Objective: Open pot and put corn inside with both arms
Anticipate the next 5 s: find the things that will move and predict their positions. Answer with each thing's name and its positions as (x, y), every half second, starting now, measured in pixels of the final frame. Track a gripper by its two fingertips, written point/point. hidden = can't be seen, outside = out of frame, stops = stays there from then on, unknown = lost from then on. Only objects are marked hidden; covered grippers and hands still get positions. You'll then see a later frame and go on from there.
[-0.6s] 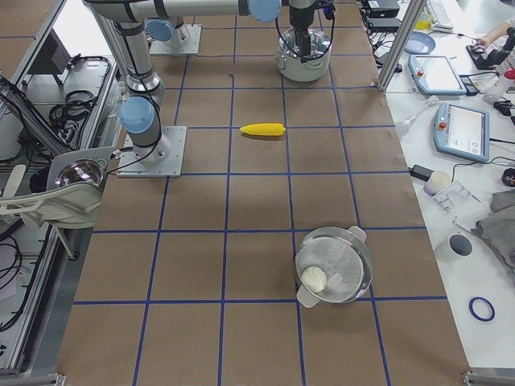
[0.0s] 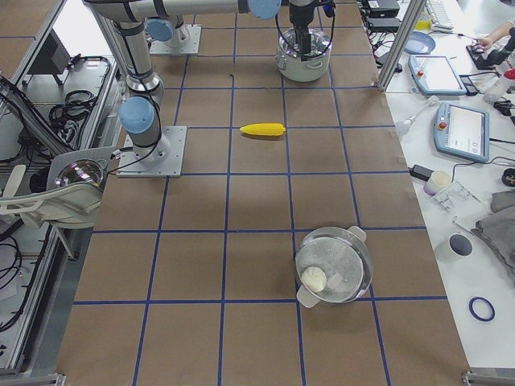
yellow corn cob: (263, 129) (263, 129) (263, 129) (263, 129) (263, 129) (263, 129) (265, 128) (268, 126) (285, 87) (305, 41) (311, 25)
glass pot lid: (304, 42) (304, 42) (304, 42) (304, 41) (305, 41) (306, 40) (304, 27) (301, 6) (295, 12) (288, 23) (285, 27)
right gripper: (305, 61)/(305, 55) (299, 73)/(299, 67) (292, 85)/(292, 78) (286, 98)/(286, 91) (279, 114)/(279, 107) (272, 130)/(272, 122) (271, 135)/(271, 127) (275, 132)/(275, 124) (293, 92)/(293, 86) (313, 46)/(313, 41) (319, 30)/(319, 25)
left gripper: outside outside outside outside outside (310, 35)/(310, 31) outside outside outside (287, 23)/(287, 19) (287, 23)/(287, 19)

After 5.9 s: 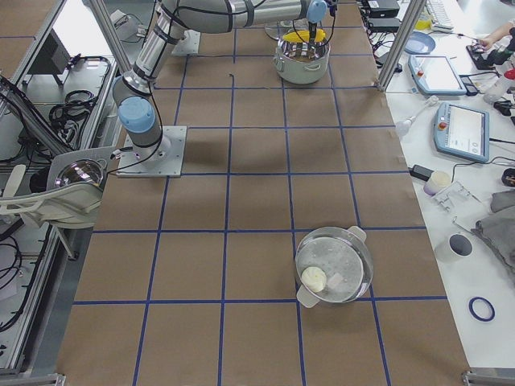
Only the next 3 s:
yellow corn cob: (304, 36) (303, 43) (302, 51) (301, 55) stops
right gripper: (312, 42)/(312, 36) (315, 48)/(315, 42) (318, 54)/(318, 47) (312, 57)/(311, 50) (292, 56)/(292, 50) stops

